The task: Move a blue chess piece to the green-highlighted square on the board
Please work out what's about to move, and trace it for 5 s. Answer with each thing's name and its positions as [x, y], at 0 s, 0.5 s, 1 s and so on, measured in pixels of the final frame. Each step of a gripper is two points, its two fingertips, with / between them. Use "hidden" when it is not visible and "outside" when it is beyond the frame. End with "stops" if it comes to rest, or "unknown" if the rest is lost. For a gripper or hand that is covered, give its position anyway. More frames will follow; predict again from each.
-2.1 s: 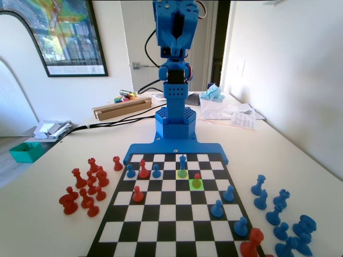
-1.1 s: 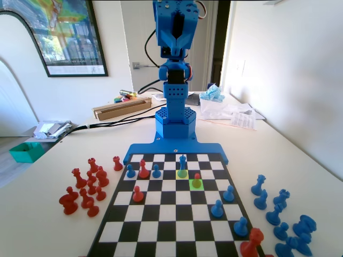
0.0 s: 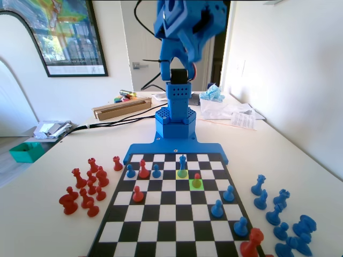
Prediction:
red pawn: [197, 181] [197, 181] [197, 181] [197, 181] [197, 181] [197, 181] [197, 181] [197, 181] [197, 181] [192, 175] [161, 168]
gripper: [192, 83]/[192, 83] [183, 134]/[183, 134] [177, 167]/[185, 164] [184, 185]/[194, 181] [193, 190]/[202, 186] [195, 191]/[204, 187] [195, 191]/[203, 187] [194, 192]/[202, 189] [194, 191]/[199, 189] [190, 187]/[191, 186] [153, 177]/[155, 177]

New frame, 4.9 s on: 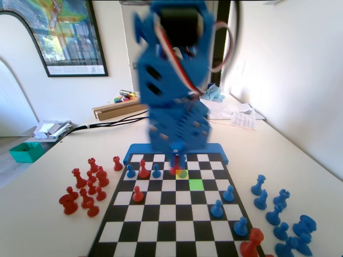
red pawn: [176, 167] [104, 174] [62, 191] [70, 209] [78, 211] [78, 210] [77, 212] [77, 214] stops
gripper: [169, 180]/[171, 180] [93, 177]/[94, 178] [59, 196]/[60, 196] [68, 215]/[68, 216] [80, 216]/[80, 217] [78, 215]/[79, 216] [79, 216]/[82, 219] [83, 207]/[86, 209] [70, 198]/[74, 202] [134, 165]/[142, 167] [174, 155]/[182, 156]

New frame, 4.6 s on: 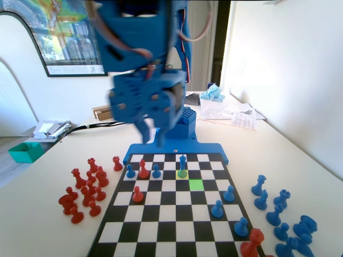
blue king: [182, 167] [182, 167] [182, 167] [182, 167] [182, 167] [182, 167] [182, 167] [182, 166] [184, 167] [192, 171] [197, 175]
gripper: [149, 159]/[157, 161] [176, 155]/[183, 156] [177, 160]/[185, 161] [181, 165]/[189, 166] [181, 168]/[190, 169] [180, 173]/[189, 174] [179, 173]/[186, 173] [178, 173]/[181, 174] [178, 173]/[181, 173] [187, 178]/[189, 178] [193, 182]/[196, 182]

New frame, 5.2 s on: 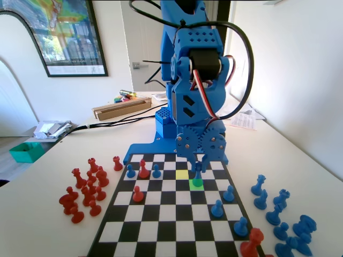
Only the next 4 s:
gripper: [194, 184]/[196, 184] [193, 184]/[196, 184] [189, 183]/[195, 184] [186, 180]/[200, 181] [186, 136]/[199, 136] [176, 73]/[182, 73] [174, 80]/[174, 80] [173, 68]/[173, 68] [172, 68]/[177, 68]

